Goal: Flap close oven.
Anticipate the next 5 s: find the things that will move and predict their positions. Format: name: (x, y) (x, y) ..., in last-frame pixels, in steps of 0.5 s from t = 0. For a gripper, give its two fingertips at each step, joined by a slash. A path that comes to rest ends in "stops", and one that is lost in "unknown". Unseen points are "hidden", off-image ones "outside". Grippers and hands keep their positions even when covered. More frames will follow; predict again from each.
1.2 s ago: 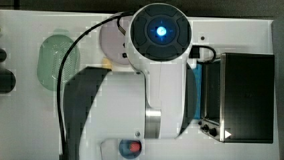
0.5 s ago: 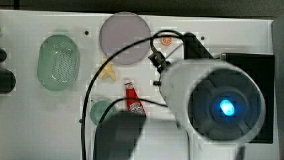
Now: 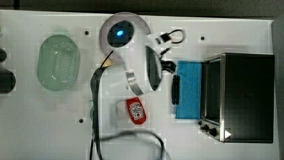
blue oven door with black handle: (188, 90) (188, 90) (188, 90) (188, 90) (188, 90) (193, 90) (203, 91) (210, 91) (211, 91) (213, 91) (214, 91)
black robot gripper: (175, 66)/(171, 72) (172, 74)/(160, 77) (186, 68)/(173, 72) (191, 67)/(178, 70) (191, 69)/(179, 71) (196, 70)/(184, 72) (205, 72)/(194, 74) (212, 72)/(202, 75) (215, 68)/(202, 71) (204, 70)/(191, 67) (197, 84)/(180, 81)

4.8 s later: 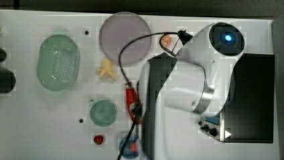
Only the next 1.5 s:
black robot gripper: (198, 71)/(185, 65) (195, 105)/(174, 103) (194, 110)/(171, 110) (201, 92)/(180, 92)

